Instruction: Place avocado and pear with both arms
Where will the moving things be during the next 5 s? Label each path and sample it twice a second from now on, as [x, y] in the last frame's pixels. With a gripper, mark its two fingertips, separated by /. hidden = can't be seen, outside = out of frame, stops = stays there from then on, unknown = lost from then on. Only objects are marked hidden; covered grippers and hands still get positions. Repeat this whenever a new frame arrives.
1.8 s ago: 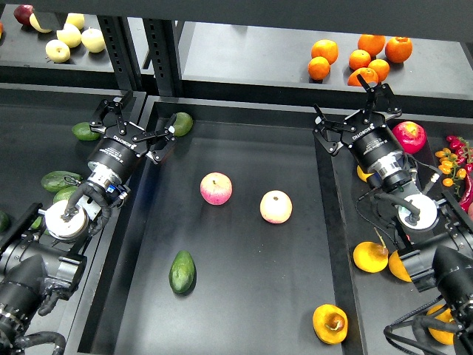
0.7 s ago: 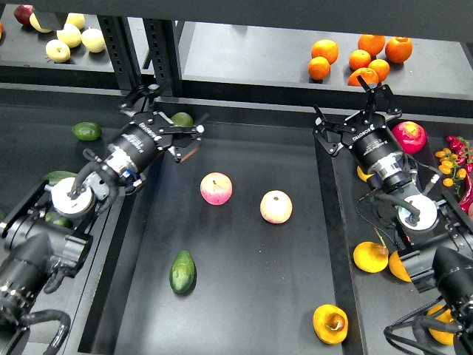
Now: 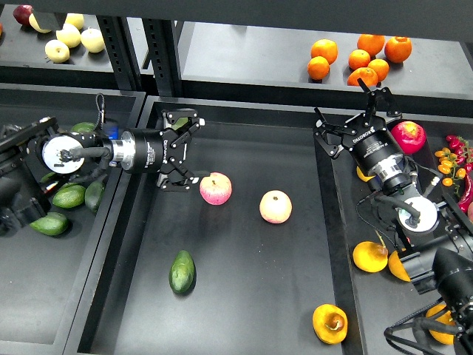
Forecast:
dark green avocado: [182, 271] [182, 271] [182, 271] [182, 271] [182, 271] [182, 271] [182, 271] [182, 271] [184, 270] [188, 263] [182, 247]
robot's left gripper: [210, 138]/[202, 179] [200, 181]/[173, 209] [203, 210]/[172, 233] [189, 229]/[157, 247] [187, 246]/[153, 263] [189, 259]/[156, 275] [191, 266]/[158, 282] [194, 272]/[161, 288] [195, 279]/[168, 293] [190, 280]/[179, 285] [192, 261]/[186, 265]

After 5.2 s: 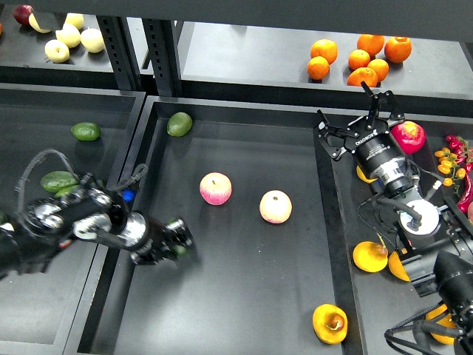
dark green avocado: [177, 238] [106, 200] [81, 201] [43, 203] [11, 207] [7, 216] [10, 221] [16, 229] [18, 230] [22, 234] [24, 236]
robot's left gripper: [172, 244]/[166, 249] [113, 211]/[107, 217] [65, 206]/[58, 212] [36, 211]/[28, 218] [20, 218]/[12, 225] [13, 229]/[4, 236] [18, 236]/[9, 245] [22, 240]/[13, 248] [24, 241]/[14, 251] [29, 243]/[16, 256] [33, 243]/[17, 259]

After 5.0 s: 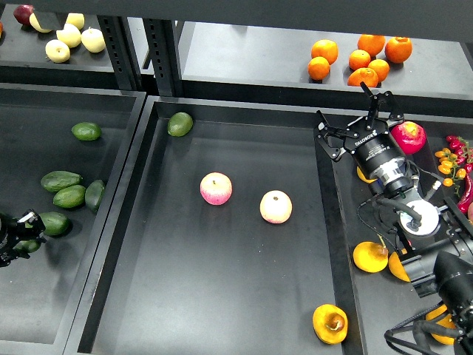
dark green avocado: [24, 236] [36, 242] [49, 245] [49, 245] [49, 245] hidden hidden hidden hidden hidden hidden
robot's left gripper: [34, 242]/[16, 259] [41, 241]/[17, 264] [84, 213]/[67, 238] [168, 169]/[161, 200] [185, 136]/[188, 170] [184, 87]/[205, 122] [166, 66]/[199, 99] [143, 60]/[181, 89] [140, 63]/[179, 91] stops
robot's right gripper: [370, 90]/[330, 114] [370, 92]/[330, 116] [370, 93]/[330, 117] [369, 93]/[329, 116] [369, 91]/[329, 115] [367, 91]/[328, 115] [360, 95]/[322, 120] [360, 96]/[322, 121] [317, 104]/[288, 138] [314, 131]/[302, 173] [347, 178]/[356, 218]

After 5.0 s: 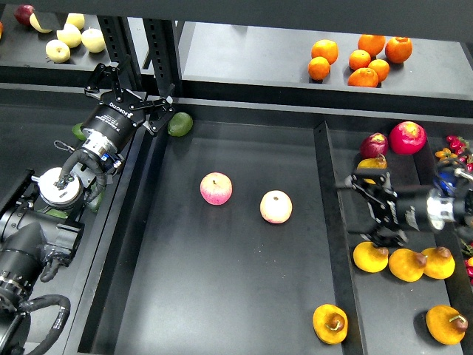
yellow pear: [330, 324] [330, 324] [330, 324] [330, 324] [330, 324] [330, 324] [330, 324] [329, 319] [326, 305] [333, 276] [376, 259]
robot's right gripper: [345, 176]/[353, 216] [386, 225]/[406, 262] [369, 257]/[393, 292] [348, 278]/[374, 312] [336, 289]/[363, 322] [333, 295]/[360, 328] [330, 303]/[352, 331] [334, 305]/[344, 320] [334, 287]/[335, 288] [333, 246]/[333, 247] [387, 250]/[387, 252]

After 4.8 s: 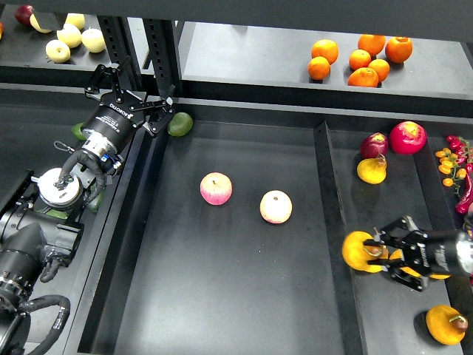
yellow pear: [361, 251] [408, 275] [420, 300] [403, 314] [395, 322] [392, 320] stops
robot's left gripper: [140, 65]/[178, 92] [141, 65]/[179, 93] [138, 61]/[177, 89] [137, 60]/[177, 88] [137, 60]/[177, 87] [137, 60]/[177, 87] [138, 60]/[177, 88] [135, 58]/[175, 85] [134, 54]/[174, 82] [134, 60]/[175, 87] [138, 58]/[178, 86]
robot's right gripper: [370, 241]/[370, 242] [420, 265]/[420, 267] [438, 296]/[438, 298] [415, 309]/[415, 311] [411, 315]/[412, 318] [406, 304]/[413, 327] [413, 278]/[424, 316] [437, 196]/[432, 235] [390, 132]/[369, 169] [343, 75]/[307, 109] [339, 65]/[302, 96]

